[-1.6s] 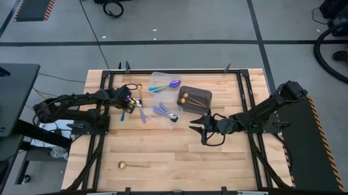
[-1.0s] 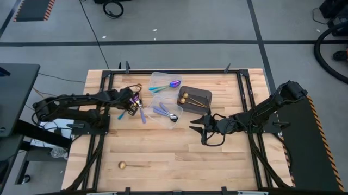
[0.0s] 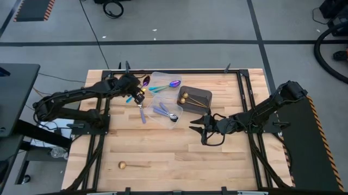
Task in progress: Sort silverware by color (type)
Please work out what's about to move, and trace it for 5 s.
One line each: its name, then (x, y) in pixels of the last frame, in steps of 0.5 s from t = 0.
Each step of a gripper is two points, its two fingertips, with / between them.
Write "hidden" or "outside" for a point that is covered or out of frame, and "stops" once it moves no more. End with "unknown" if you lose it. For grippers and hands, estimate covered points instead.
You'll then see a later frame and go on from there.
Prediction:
iridescent spoon with teal handle: (139, 88) (145, 85) (152, 82) (158, 79) (164, 80) (166, 82) (166, 84) stops
robot's left gripper: (140, 89)/(140, 89) (145, 80)/(146, 80) (155, 75)/(155, 76) (159, 78)/(159, 79) (166, 79)/(166, 79) (169, 81)/(169, 81) (167, 83)/(167, 84) (165, 82)/(166, 86) (164, 76)/(166, 81) (159, 80)/(161, 85) (159, 85)/(161, 89)

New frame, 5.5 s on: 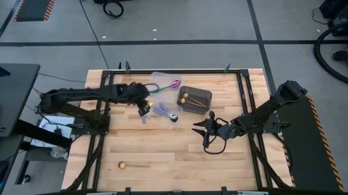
gold spoon: (132, 165) (132, 165) (132, 165) (132, 165) (132, 165) (132, 165) (132, 165) (137, 156) (145, 140) (154, 130) (163, 121)
robot's left gripper: (147, 97)/(149, 101) (142, 131)/(142, 135) (137, 147)/(137, 152) (135, 159)/(135, 164) (132, 163)/(133, 168) (130, 165)/(130, 169) (130, 165)/(130, 166) (134, 152)/(134, 153) (144, 139)/(144, 139) (150, 126)/(150, 126) (163, 117)/(163, 118)
robot's right gripper: (192, 129)/(193, 125) (190, 124)/(192, 119) (188, 114)/(190, 110) (188, 107)/(189, 103) (186, 104)/(187, 99) (185, 104)/(186, 100) (185, 107)/(186, 102) (185, 113)/(187, 108) (186, 118)/(187, 114) (186, 123)/(187, 119) (186, 122)/(187, 118)

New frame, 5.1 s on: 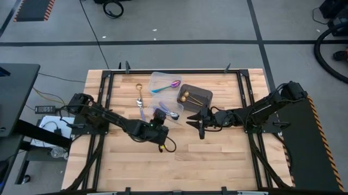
gold spoon: (165, 120) (172, 115) (175, 112) (177, 111) (177, 111) (179, 108) (182, 104) (185, 100) (187, 99) (189, 99) (191, 98)
robot's left gripper: (165, 117)/(165, 118) (174, 113)/(174, 114) (177, 110)/(176, 110) (178, 109)/(178, 109) (179, 109)/(178, 109) (179, 110)/(178, 113) (177, 120)/(176, 125) (168, 124)/(167, 128) (163, 121)/(163, 126) (160, 120)/(160, 126) (154, 112)/(155, 117)
robot's right gripper: (186, 122)/(187, 118) (187, 123)/(188, 120) (187, 118)/(188, 115) (186, 116)/(187, 114) (187, 115)/(187, 115) (187, 116)/(187, 116) (188, 111)/(189, 110) (194, 105)/(194, 105) (200, 100)/(200, 100) (198, 102)/(199, 102) (196, 105)/(196, 105)

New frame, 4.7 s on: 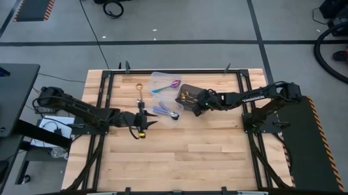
robot's left gripper: (158, 116)/(158, 122) (154, 111)/(154, 117) (153, 109)/(154, 115) (150, 107)/(151, 112) (140, 110)/(143, 114) (138, 112)/(141, 116) (140, 109)/(144, 112) (140, 109)/(145, 113) (140, 111)/(144, 114) (139, 115)/(141, 117) (135, 116)/(136, 117)
robot's right gripper: (197, 103)/(197, 102) (195, 106)/(196, 105) (194, 104)/(196, 102) (192, 102)/(194, 100) (185, 111)/(187, 108) (183, 115)/(184, 111) (182, 117)/(184, 113) (183, 118)/(184, 114) (183, 119)/(184, 115) stops

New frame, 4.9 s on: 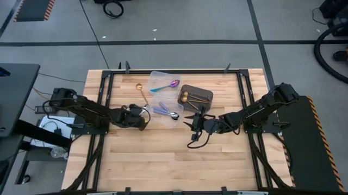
silver spoon with lavender handle: (139, 113) (135, 113) (135, 112) (134, 112) (133, 112) (133, 113) (134, 111) (139, 105) (148, 103) (156, 106) (161, 110)
robot's left gripper: (137, 116)/(139, 117) (137, 110)/(138, 110) (135, 110)/(137, 113) (136, 109)/(139, 112) (136, 110)/(137, 111) (137, 111)/(137, 112) (138, 108)/(138, 108) (140, 102)/(140, 102) (152, 98)/(152, 98) (160, 103)/(160, 103) (167, 107)/(167, 107)

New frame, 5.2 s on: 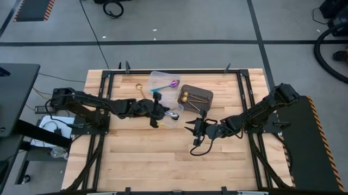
silver spoon with lavender handle: (163, 112) (162, 116) (162, 118) stops
robot's left gripper: (169, 109)/(169, 109) (171, 111)/(171, 111) (169, 114)/(169, 114) (170, 112)/(168, 115) (165, 102)/(164, 106) (150, 91)/(152, 95) (140, 91)/(144, 93) stops

